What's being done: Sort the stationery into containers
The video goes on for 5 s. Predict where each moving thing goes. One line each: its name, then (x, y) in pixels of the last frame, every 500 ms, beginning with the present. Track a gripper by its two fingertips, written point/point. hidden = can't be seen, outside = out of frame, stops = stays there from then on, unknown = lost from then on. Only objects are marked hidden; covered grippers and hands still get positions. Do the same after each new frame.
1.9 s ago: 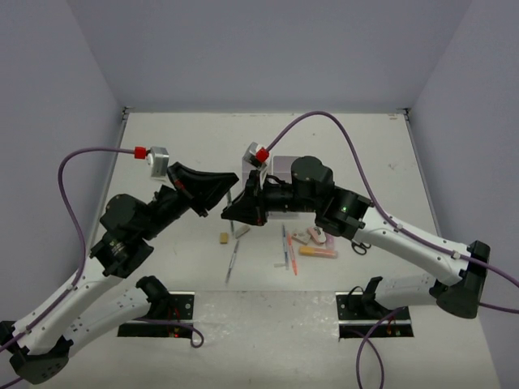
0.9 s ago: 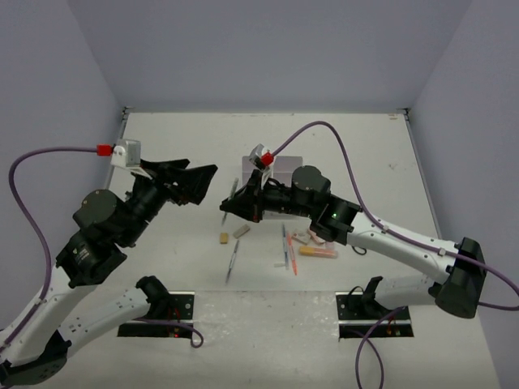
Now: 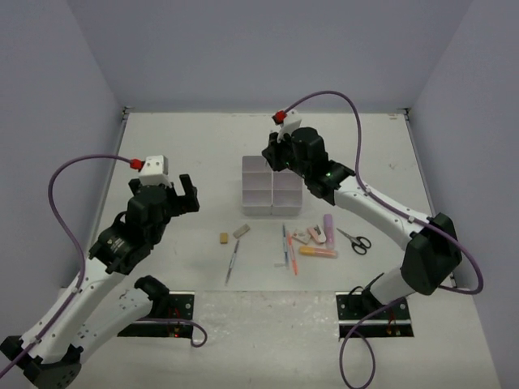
grey-green pen: (269, 151) hidden hidden hidden (245, 160) stops
robot's left gripper: (163, 191)/(195, 188) (170, 193)/(201, 192) (173, 193)/(204, 193) (174, 192)/(205, 193) (174, 192)/(205, 193) (170, 191)/(201, 191) (173, 192)/(204, 193) (176, 194)/(207, 195) (210, 203)/(235, 212) (264, 238)/(277, 252) (283, 245)/(289, 258)
robot's right gripper: (264, 151)/(266, 151) (257, 143)/(258, 143) (254, 147)/(255, 147) (248, 155)/(256, 151) (248, 159)/(265, 151) (284, 161)/(311, 156) (289, 222)/(305, 219) (287, 234)/(295, 233) (297, 235)/(305, 234) (324, 235)/(338, 233) (339, 240)/(356, 238)

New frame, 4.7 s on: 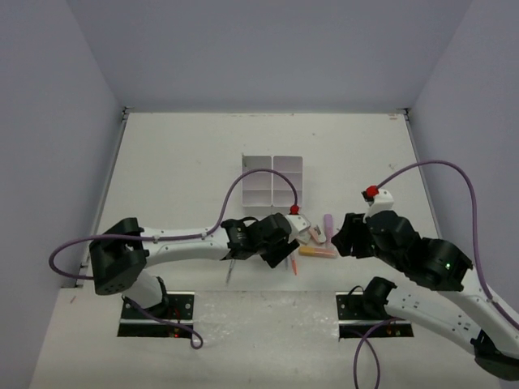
robot's left gripper: (273, 243)/(283, 257) (284, 249)/(290, 262) (282, 256)/(288, 268) (281, 259)/(285, 269) (280, 262)/(283, 269) stops

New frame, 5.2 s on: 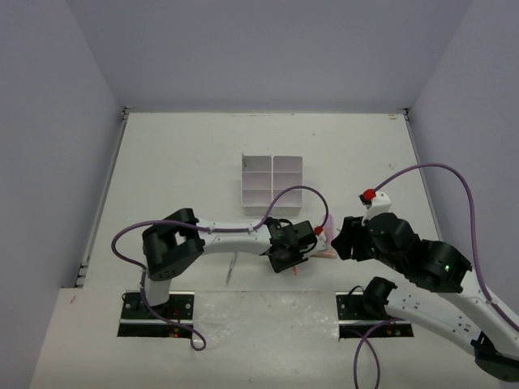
robot's left gripper: (276, 262)/(279, 269) (275, 261)/(278, 268) (274, 258)/(278, 268) (275, 258)/(278, 268) (276, 262)/(280, 272) (277, 262)/(281, 272) (278, 261)/(281, 271) (279, 265)/(280, 267) (265, 260)/(266, 261) (231, 202)/(232, 202) (202, 191)/(203, 191)
robot's right gripper: (332, 241)/(348, 239) (332, 241)/(348, 239) (332, 241)/(348, 239) (332, 241)/(348, 239) (332, 242)/(347, 239) (332, 242)/(347, 239) (332, 242)/(347, 239) (332, 242)/(347, 239) (332, 243)/(348, 240) (317, 241)/(341, 236) (292, 236)/(302, 233)

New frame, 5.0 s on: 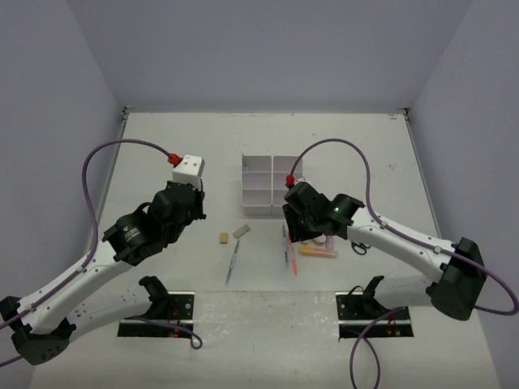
orange pen: (292, 254) (292, 254) (292, 254) (293, 254) (294, 254) (290, 248) (276, 244) (287, 255) (295, 271) (301, 286) (292, 280)
clear pen cap: hidden (195, 198) (202, 201) (205, 202) (206, 202) (205, 202) stops
blue pen: (285, 246) (285, 246) (285, 246) (285, 246) (279, 246) (275, 246) stops
robot's left gripper: (201, 192)/(202, 192) (196, 201)/(197, 201) (202, 203)/(203, 204) (204, 204)/(206, 205) (206, 205)/(207, 205) (205, 205)/(206, 205) (201, 203)/(203, 203) stops
robot's right gripper: (291, 236)/(301, 234) (285, 243)/(292, 242) (286, 244)/(292, 243) (289, 246)/(292, 246) (291, 247)/(293, 247) (286, 237)/(288, 237) (272, 236)/(274, 235) (291, 248)/(292, 249) (314, 278)/(316, 279) (304, 279)/(305, 280) (293, 272)/(294, 274)

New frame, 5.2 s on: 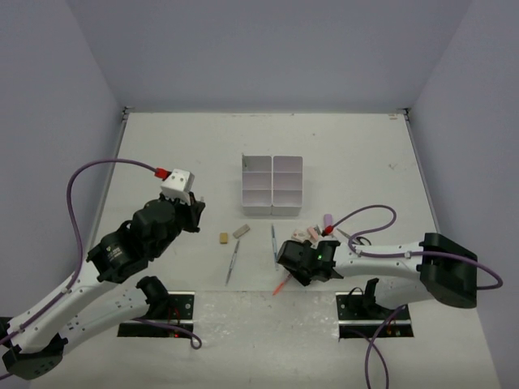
orange pen: (288, 278) (288, 277) (288, 277) (288, 277) (288, 277) hidden hidden hidden hidden (250, 254) (247, 241)
clear pen cap: (202, 200) (203, 201) (192, 197) (191, 197) (190, 196) (189, 196) (189, 196) (191, 198) (216, 195) (236, 193) (239, 193)
robot's left gripper: (202, 203)/(203, 203) (204, 203)/(205, 203) (192, 199)/(194, 199) (187, 198)/(189, 198) (191, 199)/(192, 199) (190, 199)/(191, 199) (190, 199)/(192, 199) (194, 200)/(195, 201) (226, 197)/(227, 198) (241, 193)/(242, 194) (239, 193)/(240, 194)
robot's right gripper: (287, 267)/(295, 274) (287, 251)/(297, 262) (277, 234)/(297, 212) (302, 267)/(295, 242) (293, 275)/(285, 259) (291, 279)/(284, 267) (288, 278)/(287, 277) (282, 267)/(282, 265) (267, 262)/(267, 260) (248, 255)/(248, 254) (246, 238)/(247, 237)

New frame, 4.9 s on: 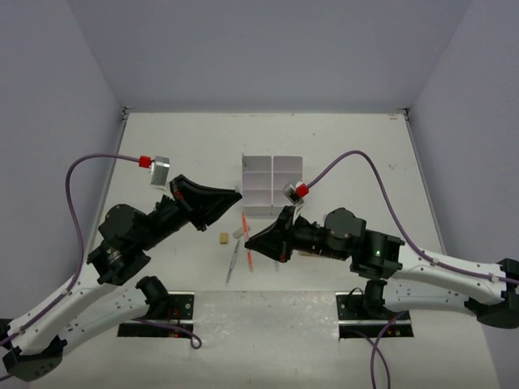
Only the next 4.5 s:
orange pen: (247, 241) (247, 237) (251, 235) (253, 232) (256, 229) (256, 226) (258, 220) (256, 218) (253, 216) (246, 215)
clear pen cap: (238, 191) (242, 198) (245, 199) (248, 200) (250, 202) (250, 201) (249, 196) (248, 194) (247, 194) (239, 192)
robot's left gripper: (240, 192)/(240, 193) (244, 197)/(245, 198) (246, 199)/(246, 200) (248, 200)/(249, 200) (250, 202)/(251, 203) (252, 201)/(252, 202) (252, 196)/(252, 197) (251, 197)/(251, 198) (250, 197)/(250, 198) (241, 196)/(241, 197)
robot's right gripper: (246, 242)/(246, 241) (246, 237)/(246, 237) (248, 236)/(249, 236) (252, 234)/(253, 233) (254, 228)/(255, 227) (255, 225)/(256, 224) (258, 219)/(258, 218) (256, 217)/(256, 216) (253, 212)/(254, 211) (246, 215)/(246, 214)

